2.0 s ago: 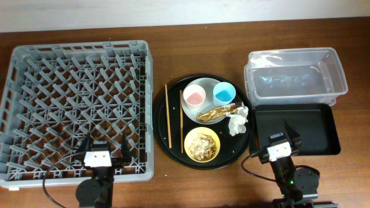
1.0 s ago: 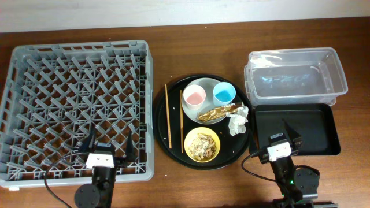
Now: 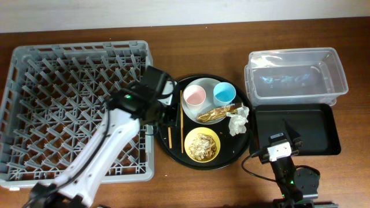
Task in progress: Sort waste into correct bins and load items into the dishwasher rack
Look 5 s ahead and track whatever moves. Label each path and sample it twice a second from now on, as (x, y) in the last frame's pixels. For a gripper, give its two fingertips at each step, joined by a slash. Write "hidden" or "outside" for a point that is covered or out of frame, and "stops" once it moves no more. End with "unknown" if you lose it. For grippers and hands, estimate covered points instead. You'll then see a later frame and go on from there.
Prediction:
wooden chopstick: (168, 116) (168, 116) (168, 116) (168, 116) (168, 116) (148, 109) (139, 108) (140, 111) stops
wooden chopstick: (182, 121) (182, 121) (182, 121) (182, 121) (182, 121) (182, 121) (182, 121) (182, 121) (181, 122) (178, 123) (145, 109)
robot's left gripper: (175, 118)/(179, 118) (169, 113)/(172, 114) (167, 112)/(173, 113) (165, 113)/(173, 114) (162, 115)/(172, 114) (165, 100)/(165, 100) (139, 104)/(139, 104) (134, 97)/(149, 97) (176, 117)/(183, 118) (178, 123)/(183, 123) (150, 105)/(150, 105)

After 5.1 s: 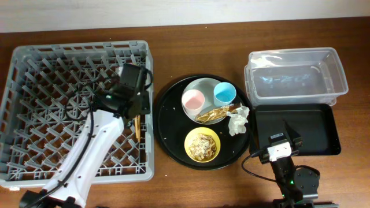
crumpled white napkin: (238, 121) (238, 121) (238, 121) (238, 121) (238, 122) (239, 122) (274, 89) (282, 83) stops
robot's left gripper: (136, 103)/(136, 103) (138, 107)/(138, 107) (134, 101)/(142, 101) (104, 123)/(139, 120) stops
robot's right gripper: (251, 130)/(282, 120) (251, 130)/(282, 120) (251, 130)/(282, 120) (251, 125)/(282, 113) (235, 114)/(249, 115) (242, 125)/(242, 125) (287, 75)/(311, 87) (243, 97)/(262, 105) (224, 115)/(236, 121) (228, 110)/(234, 113) (228, 111)/(234, 113)

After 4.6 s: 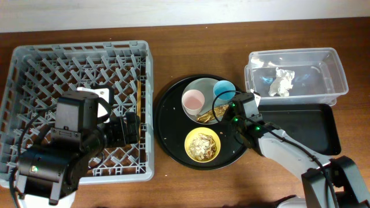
gold wrapper: (219, 112) (218, 110) (221, 112) (227, 115) (232, 118) (233, 118) (264, 94) (292, 68) (282, 74) (276, 77) (276, 77)
robot's left gripper: (104, 123)/(138, 120) (104, 123)/(138, 120) (104, 123)/(138, 120) (104, 123)/(138, 120) (104, 123)/(138, 120) (104, 123)/(138, 120) (104, 123)/(138, 120) (104, 123)/(138, 120) (120, 118)/(149, 116) (85, 125)/(121, 115) (107, 120)/(139, 113)
robot's right gripper: (229, 110)/(233, 112) (229, 112)/(231, 112) (221, 108)/(236, 113) (234, 105)/(234, 105) (226, 132)/(235, 135) (226, 128)/(235, 130) (247, 95)/(247, 95) (281, 71)/(303, 87) (287, 88)/(314, 102) (195, 147)/(209, 138) (205, 96)/(216, 90)

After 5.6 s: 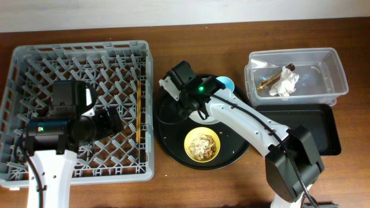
pink cup: hidden hidden (206, 85) (174, 111) (179, 106) (234, 134) (289, 162) (299, 170) (297, 171) (292, 154) (230, 128)
robot's left gripper: (88, 134)/(119, 122) (91, 129)/(122, 117) (156, 96)/(156, 121) (173, 107)/(170, 138) (149, 104)/(162, 112) (171, 131)/(180, 140) (150, 114)/(162, 117) (129, 123)/(157, 126) (126, 123)/(155, 126) (110, 113)/(141, 109) (33, 144)/(61, 119)
robot's right gripper: (176, 107)/(183, 99) (188, 107)/(189, 107) (218, 91)/(218, 91) (192, 113)/(192, 113) (202, 100)/(205, 86) (167, 103)/(171, 96) (206, 98)/(217, 93) (307, 135)/(334, 157) (295, 160)/(307, 179) (305, 131)/(318, 144) (136, 62)/(150, 56)

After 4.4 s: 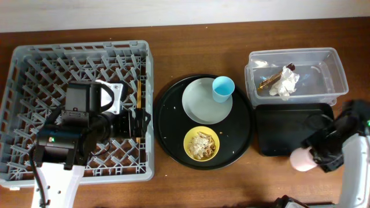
pink cup: (304, 159) (243, 133) (181, 108) (132, 87) stops
blue cup: (223, 89) (223, 89) (223, 89) (223, 89) (223, 89) (219, 92) (197, 99) (176, 106) (169, 107) (171, 112) (171, 116)
robot's left gripper: (120, 118)/(150, 118) (33, 144)/(62, 118) (33, 144)/(61, 118) (33, 144)/(61, 118) (33, 144)/(61, 118) (33, 144)/(61, 119) (135, 103)/(145, 118) (163, 100)/(170, 130) (170, 107)/(170, 133) (169, 105)/(169, 133) (164, 103)/(164, 145)
robot's right gripper: (304, 150)/(316, 164) (150, 74)/(165, 68) (128, 76)/(140, 69) (159, 61)/(188, 50) (208, 92)/(218, 88) (206, 79)/(206, 79) (223, 75)/(223, 75) (184, 113)/(184, 112) (183, 113)/(183, 112) (183, 117)/(182, 116) (179, 120)/(179, 120)

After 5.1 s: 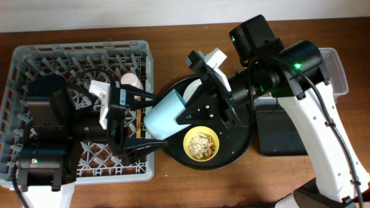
blue cup: (166, 116) (164, 108) (143, 92) (112, 106) (123, 111) (133, 116) stops
yellow bowl: (201, 144) (201, 144) (201, 144) (201, 144) (201, 144) (201, 144) (201, 144) (200, 144) (235, 132) (270, 120) (293, 115)
food scraps: (202, 146) (202, 146) (202, 146) (202, 146) (202, 146) (202, 146) (202, 146) hidden hidden hidden (296, 133)
robot's left gripper: (163, 100)/(165, 141) (163, 107)/(164, 129) (139, 99)/(144, 113) (99, 124)/(115, 119) (117, 116)/(132, 113) (97, 109)/(129, 102) stops
robot's right gripper: (178, 121)/(178, 121) (176, 121)/(175, 119) (213, 85)/(211, 73) (240, 79)/(267, 71) (240, 79)/(267, 71) (240, 79)/(267, 71) (181, 144)/(197, 140) (181, 151)/(183, 150) (196, 150)/(196, 150) (294, 98)/(294, 98) (308, 110)/(308, 110)

